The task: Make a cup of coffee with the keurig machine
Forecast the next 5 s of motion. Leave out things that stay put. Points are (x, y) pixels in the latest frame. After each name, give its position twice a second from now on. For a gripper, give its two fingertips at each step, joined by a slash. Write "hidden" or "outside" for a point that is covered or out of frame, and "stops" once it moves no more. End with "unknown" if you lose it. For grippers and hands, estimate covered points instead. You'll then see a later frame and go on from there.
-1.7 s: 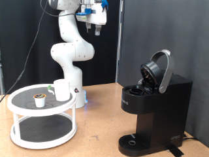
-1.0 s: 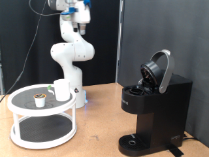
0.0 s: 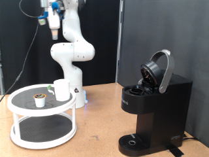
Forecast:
white coffee pod with orange rim: (40, 100) (40, 100) (40, 100) (40, 100) (40, 100) (40, 100) (40, 100) (40, 99) (39, 94) (39, 89) (47, 81)
gripper: (54, 37)/(55, 39) (43, 40)/(43, 43) (42, 41)/(44, 44) (42, 52)/(43, 56) (39, 70)/(39, 74) (41, 85)/(41, 90) (40, 93)/(40, 98) (40, 97)/(39, 102) (40, 98)/(40, 101) (40, 89)/(40, 93) (42, 83)/(42, 86)

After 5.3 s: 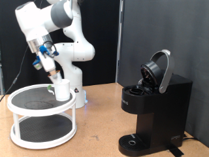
white coffee pod with orange rim: (55, 78) (69, 73) (84, 67) (99, 61) (114, 59) (131, 59) (131, 63) (130, 72) (131, 80) (133, 85) (135, 87)
gripper: (54, 77)/(54, 79) (69, 73)/(69, 75) (86, 63)/(88, 65) (99, 60)/(102, 61) (112, 57)/(115, 57) (128, 58)/(132, 59) (128, 62)/(132, 63) (128, 71)/(132, 72) (128, 78)/(132, 80) (130, 83)/(135, 86) (132, 85)/(137, 87)

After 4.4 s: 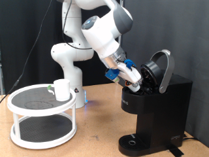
white coffee pod with orange rim: (133, 85) (135, 87) (136, 89) stops
gripper: (130, 83)/(135, 85) (132, 85)/(137, 87) (133, 84)/(138, 87) (132, 81)/(141, 85) (129, 74)/(137, 77) (130, 57)/(137, 58) (125, 46)/(131, 46) (138, 38)/(146, 37) (154, 36)/(163, 36) (159, 34)/(168, 32) (171, 34)/(182, 33)

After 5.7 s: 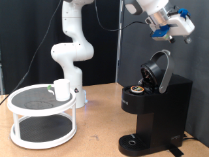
black Keurig lid with silver handle: (157, 71) (157, 71) (157, 70) (155, 71) (152, 71) (148, 75) (149, 76) (156, 72) (157, 71) stops
gripper: (174, 42)/(186, 42) (173, 48)/(181, 49) (172, 54)/(173, 55) (170, 55)/(170, 55) (160, 53)/(160, 53) (144, 56)/(144, 56) (131, 61)/(131, 61) (122, 69)/(122, 69) (138, 54)/(138, 54) (156, 42)/(156, 42) (171, 39)/(171, 39)

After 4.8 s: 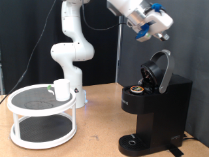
black Keurig lid with silver handle: (157, 71) (157, 71) (157, 71) (158, 71) (158, 71) (157, 71) (157, 71) (157, 71) (157, 71) (156, 70) (150, 73)
gripper: (166, 40)/(166, 40) (179, 40)/(179, 40) (174, 42)/(174, 42) (164, 51)/(164, 51) (165, 50)/(165, 50) (166, 42)/(166, 42) (167, 48)/(167, 48) (170, 47)/(170, 47) (169, 50)/(169, 50) (166, 51)/(166, 51) (150, 51)/(150, 51)

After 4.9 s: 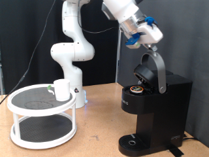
black Keurig lid with silver handle: (151, 72) (147, 78) (144, 83) (144, 86) stops
gripper: (154, 50)/(154, 50) (137, 59)/(137, 59) (126, 76)/(126, 76) (123, 87)/(123, 87) (125, 88)/(125, 88) (123, 84)/(123, 84) (122, 79)/(122, 79) (121, 79)/(121, 79) (112, 77)/(112, 77) (103, 73)/(103, 73) (95, 69)/(95, 69)

